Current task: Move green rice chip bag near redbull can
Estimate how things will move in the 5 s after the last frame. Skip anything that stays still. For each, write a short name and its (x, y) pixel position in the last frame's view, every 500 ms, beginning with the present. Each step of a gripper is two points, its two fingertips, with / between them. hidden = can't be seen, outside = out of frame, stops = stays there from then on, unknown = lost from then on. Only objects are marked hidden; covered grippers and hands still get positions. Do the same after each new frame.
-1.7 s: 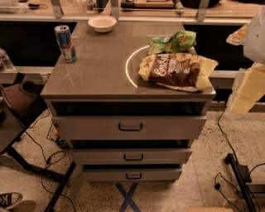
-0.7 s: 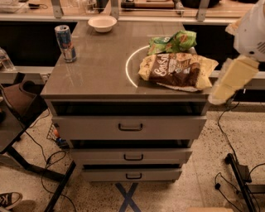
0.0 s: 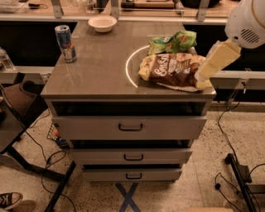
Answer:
green rice chip bag: (172, 43) (172, 43) (172, 43) (172, 43) (172, 43) (172, 43) (172, 43) (171, 43) (168, 43) (166, 43) (166, 42)
robot gripper: (198, 78)/(229, 18) (190, 73)/(223, 19) (183, 58)/(211, 16) (175, 40)/(198, 10) (168, 31)/(189, 6) (166, 33)/(187, 8) (167, 39)/(186, 16) (169, 45)/(186, 25) (170, 48)/(182, 32) (171, 49)/(179, 37) (171, 49)/(177, 40)

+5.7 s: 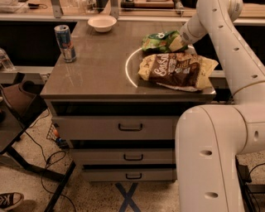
green rice chip bag: (165, 42) (165, 42) (165, 42) (168, 34) (170, 18) (172, 5) (169, 2) (163, 2) (155, 5) (145, 10) (137, 13)
robot gripper: (171, 49)/(173, 43) (170, 49)/(173, 43) (170, 49)/(173, 43) (173, 39)/(176, 33) (176, 19)/(179, 15) (179, 2)/(181, 0) outside outside (165, 4)/(167, 0) (155, 10)/(157, 4) (148, 13)/(150, 6)

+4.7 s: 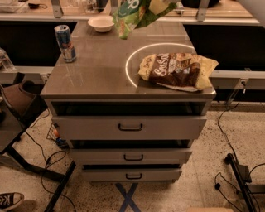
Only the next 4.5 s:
green rice chip bag: (142, 12) (135, 13) (129, 17) (113, 32) (92, 46) (84, 56) (79, 60) (80, 61) (84, 63) (87, 64)
robot gripper: (152, 12)/(154, 5) (146, 14)/(148, 7) (140, 17)/(142, 10) (125, 32)/(127, 25) (106, 44)/(109, 37) (98, 54)/(100, 47) (93, 58)/(96, 51) (92, 60)/(96, 50) (90, 65)/(99, 45) (89, 68)/(101, 41)

